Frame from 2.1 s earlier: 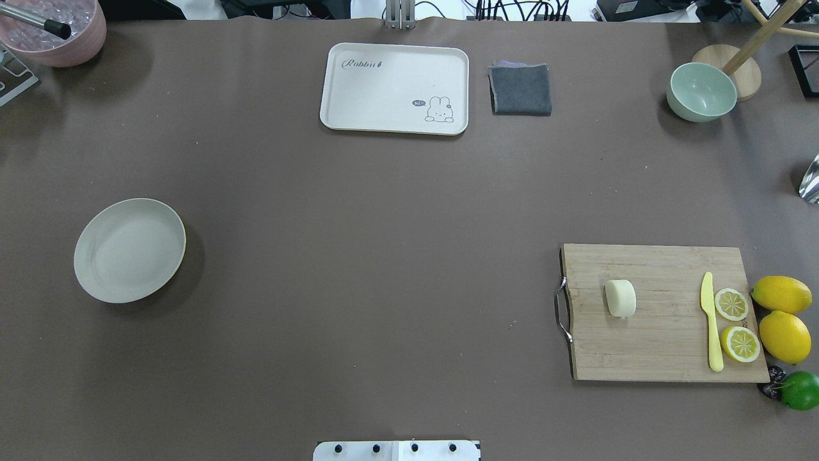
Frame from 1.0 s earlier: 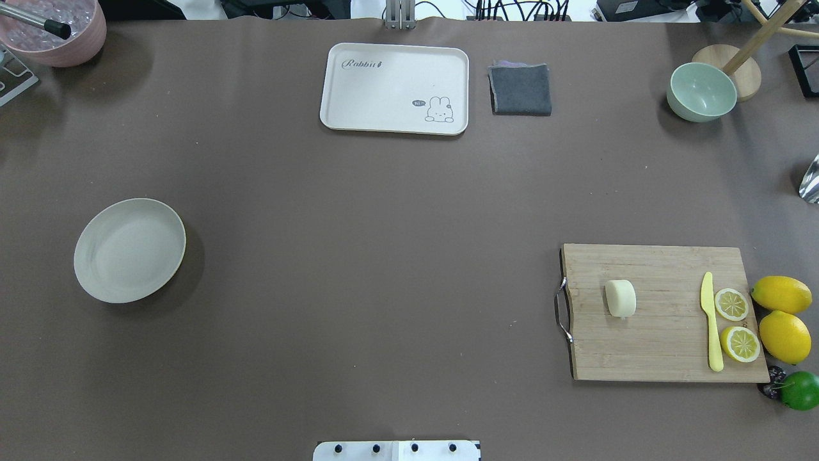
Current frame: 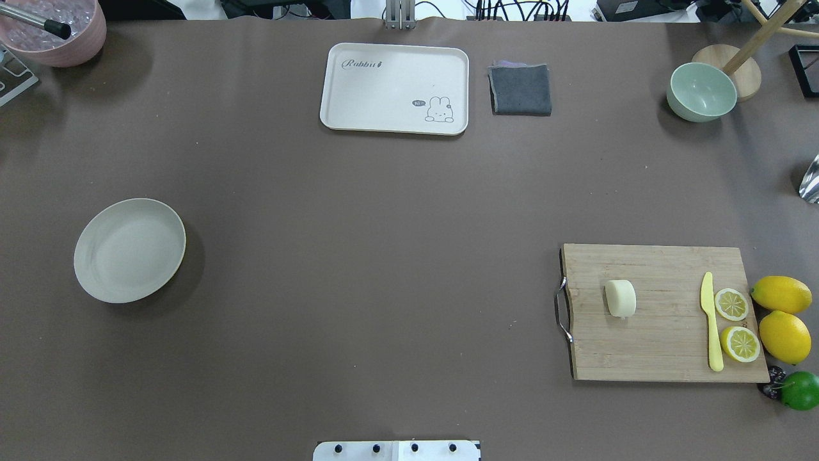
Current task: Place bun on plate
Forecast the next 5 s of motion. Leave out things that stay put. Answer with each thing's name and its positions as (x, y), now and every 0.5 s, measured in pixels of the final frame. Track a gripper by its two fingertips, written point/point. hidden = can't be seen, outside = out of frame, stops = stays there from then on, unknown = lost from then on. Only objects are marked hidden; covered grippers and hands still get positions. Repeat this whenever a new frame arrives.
round cream plate: (129, 250) (129, 250) (129, 250) (129, 250) (129, 250) (129, 250) (176, 241) (224, 231) (253, 229) (317, 262) (340, 273)
robot's left gripper: outside outside outside/(3, 168) (35, 206)/(73, 214) (69, 231)/(99, 239) (90, 240)/(95, 242) (115, 222)/(117, 223) (166, 217)/(168, 217) (223, 238)/(226, 238) (269, 260)/(271, 260) (304, 273)/(306, 273)

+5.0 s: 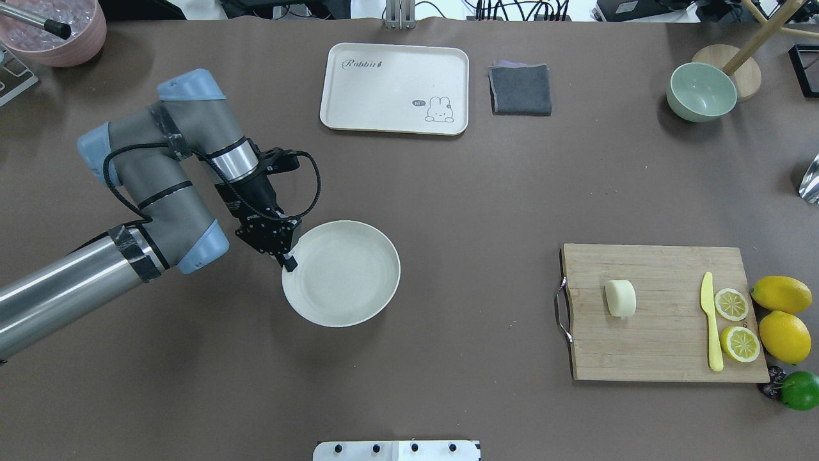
round cream plate: (340, 273) (379, 293) (387, 298) stops
robot's left gripper: (304, 273)/(306, 273) (333, 283)/(336, 284) (311, 263)/(344, 264) (237, 214)/(275, 211) (140, 185)/(175, 190) (37, 175)/(66, 189) outside outside stops
robot's right gripper: outside outside outside outside outside (808, 130)/outside (747, 165)/(798, 165) (679, 224)/(727, 221) (631, 278)/(677, 273) (616, 289)/(662, 287) (610, 301)/(650, 300)

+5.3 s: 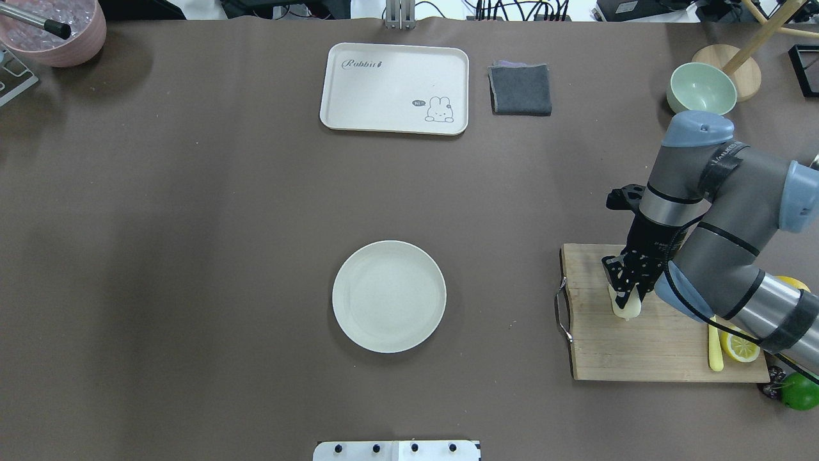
white steamed bun: (626, 300) (612, 281) (566, 265) (508, 264) (452, 267) (435, 266) (417, 286) (409, 298) stops
robot's right gripper: (618, 304)/(636, 303) (611, 284)/(616, 284) (566, 264)/(572, 264) (501, 267)/(507, 267) (453, 270)/(459, 270) (428, 272)/(435, 272) (413, 288)/(421, 287) (397, 302)/(420, 300) (384, 286)/(430, 286) (429, 218)/(475, 223) (538, 169)/(577, 172)

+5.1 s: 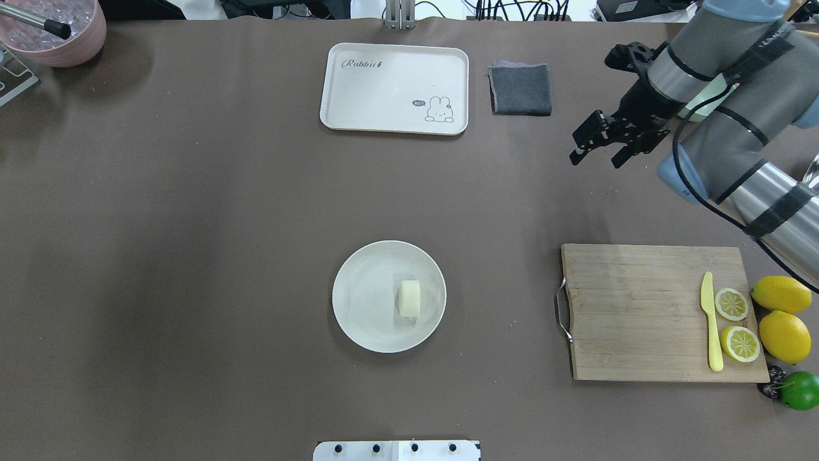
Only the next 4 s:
robot's right gripper: (571, 163)/(610, 165) (651, 156)/(689, 157) (684, 143)/(729, 143) (753, 105)/(803, 106) outside outside outside outside outside

